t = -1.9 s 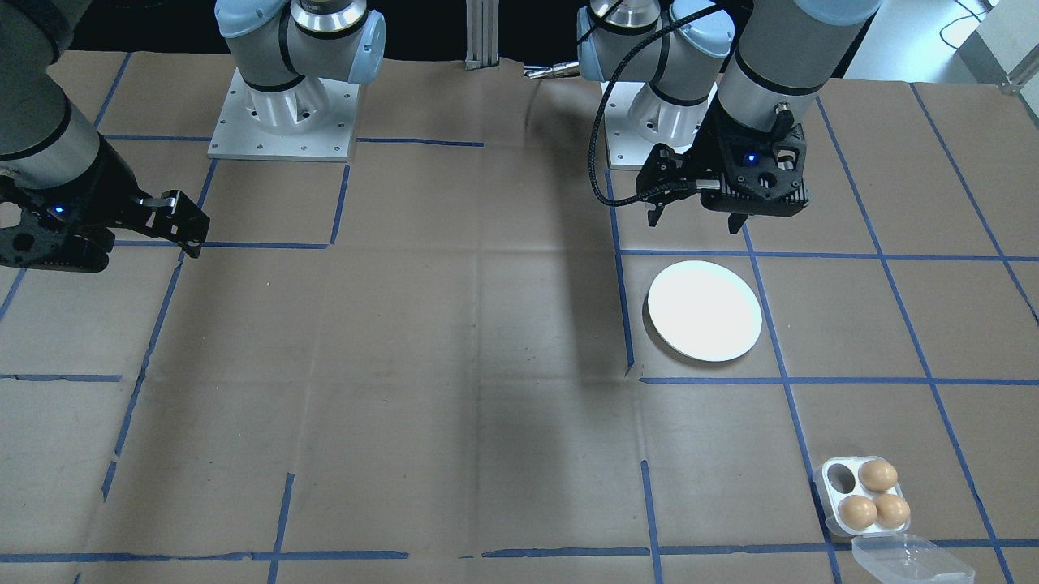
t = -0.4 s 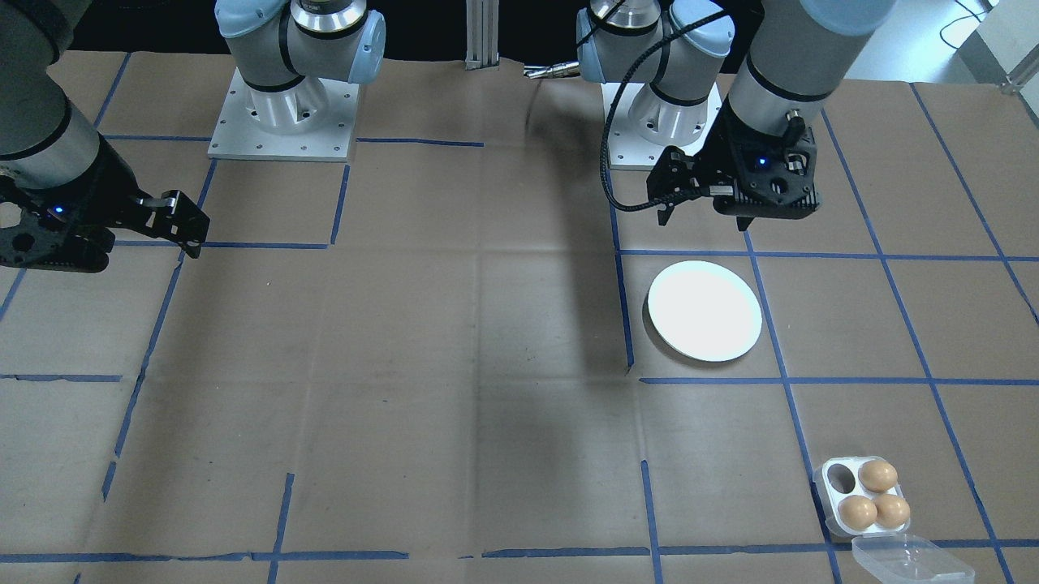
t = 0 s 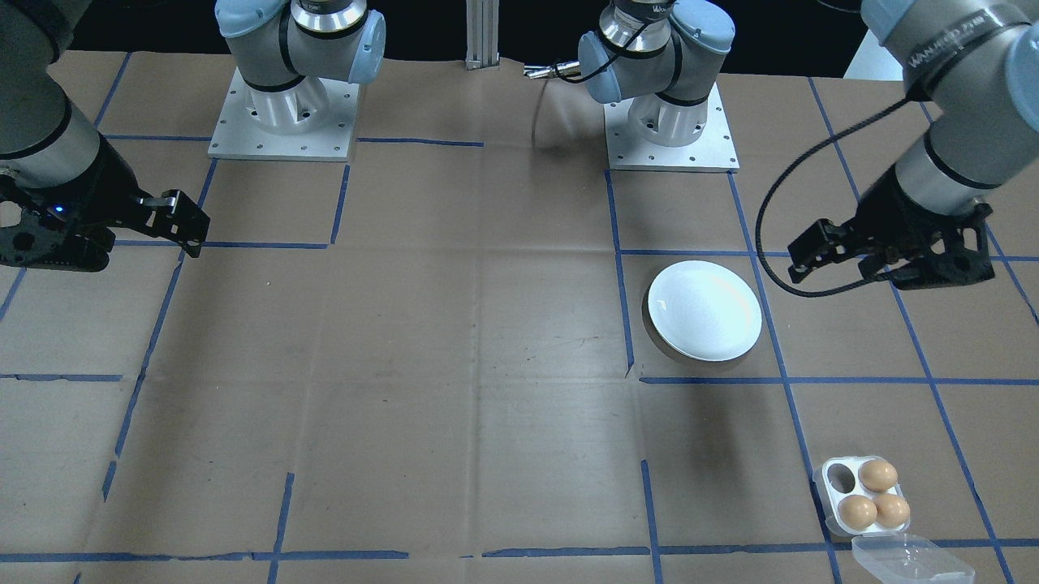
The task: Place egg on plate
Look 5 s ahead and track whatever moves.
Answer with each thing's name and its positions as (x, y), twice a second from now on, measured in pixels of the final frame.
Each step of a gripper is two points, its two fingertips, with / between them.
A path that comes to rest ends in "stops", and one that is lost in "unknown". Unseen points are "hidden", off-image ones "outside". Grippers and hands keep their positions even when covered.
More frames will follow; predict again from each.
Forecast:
brown egg: (878, 475) (878, 475) (878, 475) (878, 475) (878, 475) (878, 475) (878, 475) (878, 475) (878, 475) (876, 467) (868, 442)
robot's left gripper: (861, 273)/(796, 278) (923, 351)/(864, 357) (929, 424)/(870, 427) (917, 456)/(856, 455) (924, 470)/(863, 469) (916, 475)/(859, 475) (909, 477)/(859, 477) (903, 478)/(862, 478) (887, 480)/(868, 480) (891, 479)/(876, 479) (908, 456)/(894, 456)

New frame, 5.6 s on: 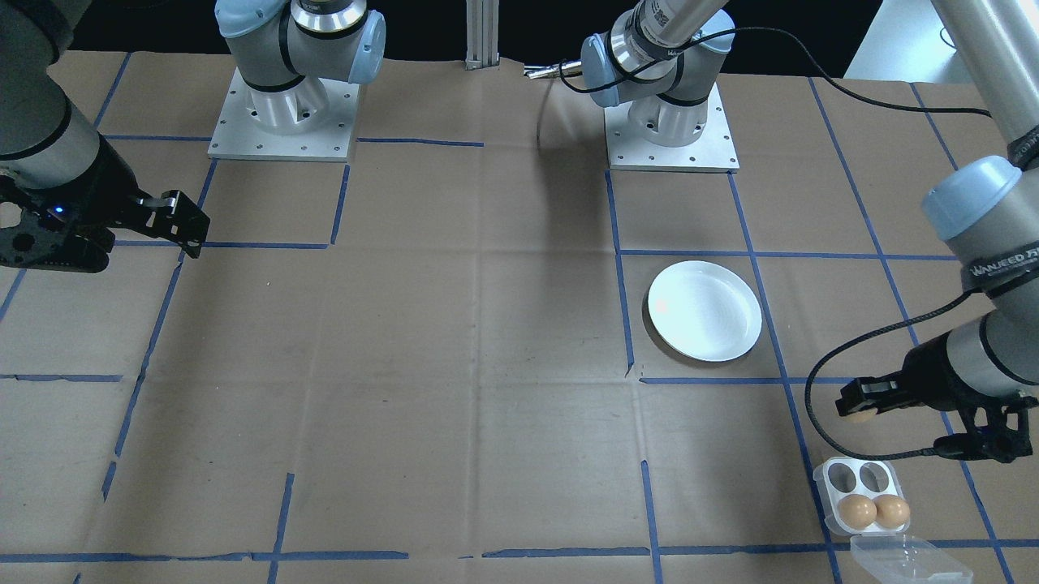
brown egg: (859, 409) (802, 374) (745, 339) (734, 328) (743, 328) stops
robot's left gripper: (833, 388)/(819, 389) (766, 313)/(734, 318) (761, 299)/(712, 308) (811, 330)/(758, 336) (884, 412)/(822, 389) (931, 475)/(872, 428) (937, 499)/(881, 446) (927, 530)/(878, 473) (918, 536)/(874, 479) (906, 538)/(866, 484) (890, 521)/(876, 503)

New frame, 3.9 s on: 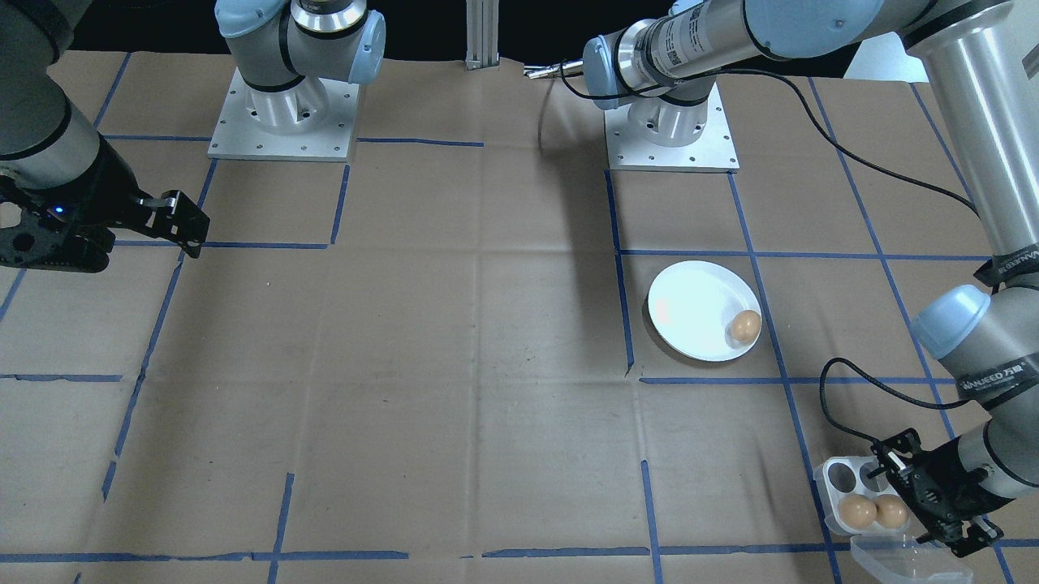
brown egg: (891, 511) (891, 511) (891, 511) (884, 492) (874, 465) (859, 434) (777, 369) (699, 308) (690, 298) (681, 287) (674, 279)
robot's left gripper: (920, 536)/(875, 478) (909, 539)/(867, 482) (892, 525)/(873, 499) (893, 515)/(888, 509) (912, 500)/(907, 495) (862, 440)/(855, 434) (759, 361)/(744, 353) (731, 313)/(684, 295) (739, 314)/(686, 297) (799, 352)/(741, 350) (867, 427)/(807, 436)

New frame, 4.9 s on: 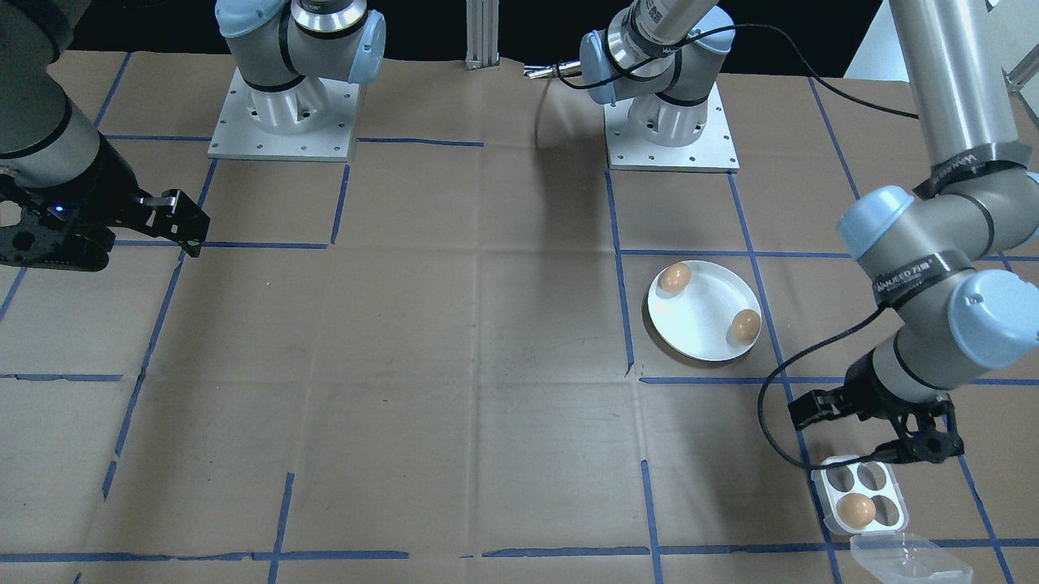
brown egg: (857, 511) hidden hidden hidden hidden hidden (856, 475) (807, 390) (758, 333) (713, 307) (709, 319)
robot's left gripper: (858, 416)/(798, 424) (893, 467)/(832, 478) (893, 496)/(834, 507) (882, 508)/(829, 518) (857, 509)/(840, 512) (850, 502)/(848, 503) (863, 475)/(862, 475) (818, 395)/(816, 395) (750, 310)/(744, 311) (722, 302)/(698, 308) (733, 300)/(684, 312)

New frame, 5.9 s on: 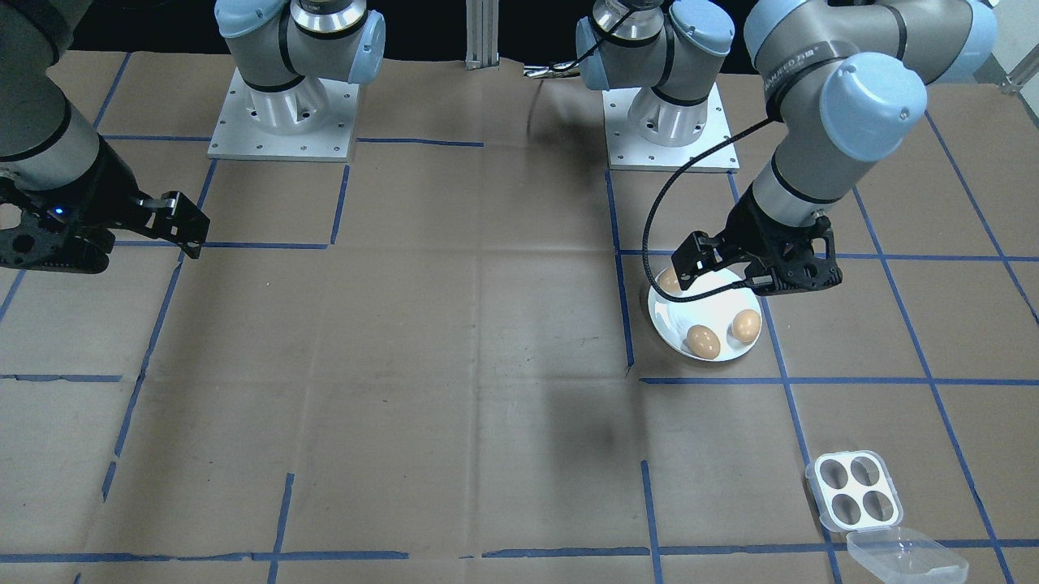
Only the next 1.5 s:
robot's left gripper: (747, 280)/(685, 286) (749, 244)/(673, 237) (740, 217)/(657, 205) (738, 216)/(655, 204)

